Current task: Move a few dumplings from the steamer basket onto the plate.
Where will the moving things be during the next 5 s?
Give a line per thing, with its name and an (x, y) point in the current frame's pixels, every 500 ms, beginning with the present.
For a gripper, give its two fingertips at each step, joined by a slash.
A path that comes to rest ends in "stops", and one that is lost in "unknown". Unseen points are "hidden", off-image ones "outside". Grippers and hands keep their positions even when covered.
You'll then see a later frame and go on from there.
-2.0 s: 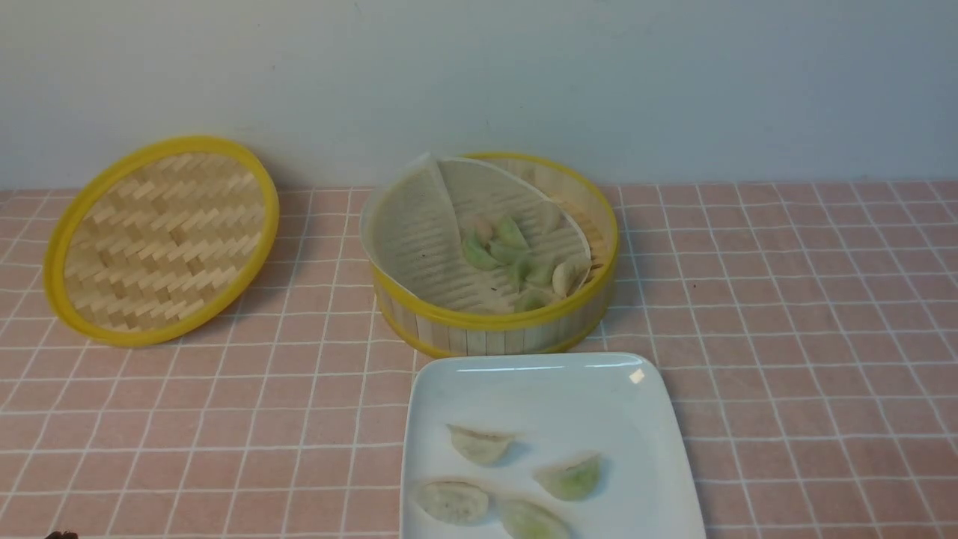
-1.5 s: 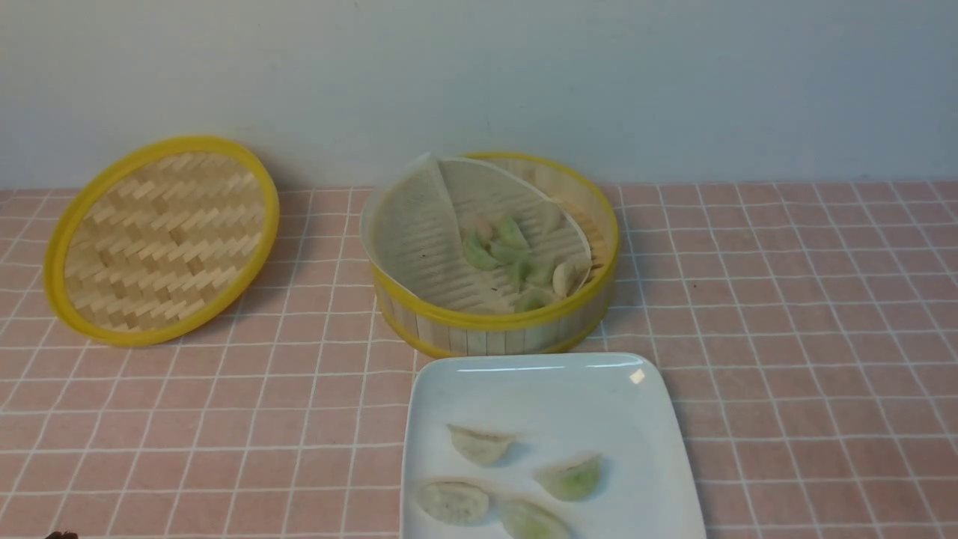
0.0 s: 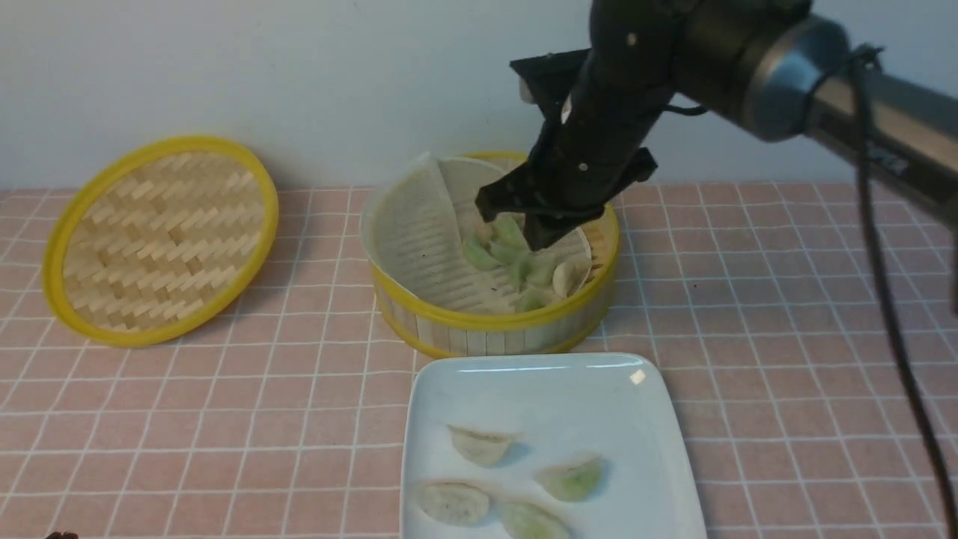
green dumpling: (531, 301) (531, 301) (531, 290) (535, 273) (556, 390) (535, 444) (543, 427) (542, 421) stops
white dumpling: (569, 277) (569, 277) hidden (569, 277) hidden hidden (569, 277) (569, 277) (569, 278) (570, 272) (570, 250)
robot's right gripper: (538, 242)/(543, 241) (506, 296)/(553, 284) (519, 310)/(548, 302) (507, 226)/(539, 219) (552, 409)/(585, 397) (507, 360)/(562, 337) (535, 240)/(583, 226) (541, 274)/(585, 263) (550, 270)/(594, 261) (566, 262)/(568, 262) (562, 237)/(564, 237)

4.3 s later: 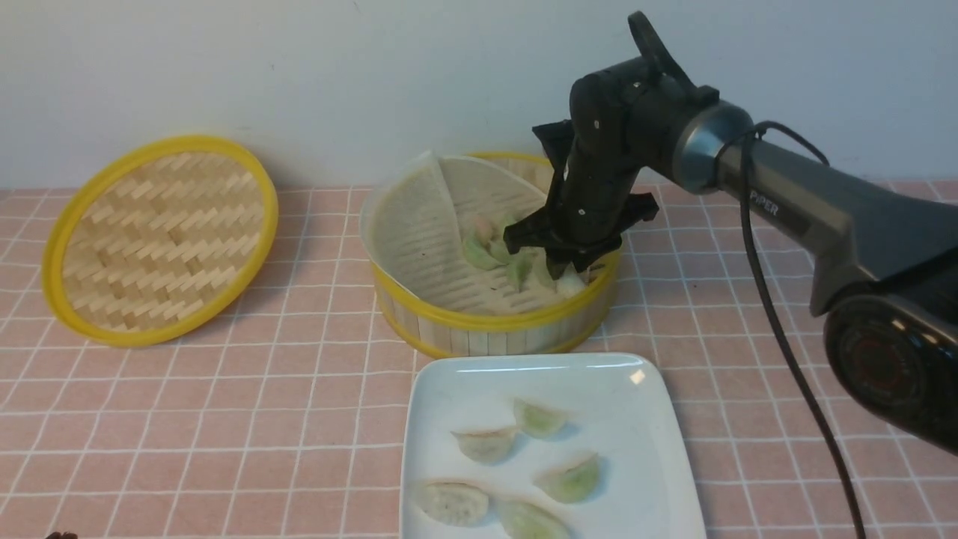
white dumpling: (569, 280) (571, 261) (574, 262) (616, 391) (644, 452) stops
green dumpling: (540, 269) (539, 267) (540, 264) (540, 264) (540, 264) (541, 264) (549, 274) (569, 310) (587, 363) (602, 440) (602, 440)
robot's right gripper: (557, 273)/(578, 268) (570, 234)/(572, 234) (550, 189)/(552, 189) (603, 387)/(607, 385) (548, 281)/(584, 267) (539, 245)/(572, 237) (528, 266)/(559, 263) (539, 198)/(555, 196) (585, 398)/(604, 391) (574, 352)/(607, 338) outside

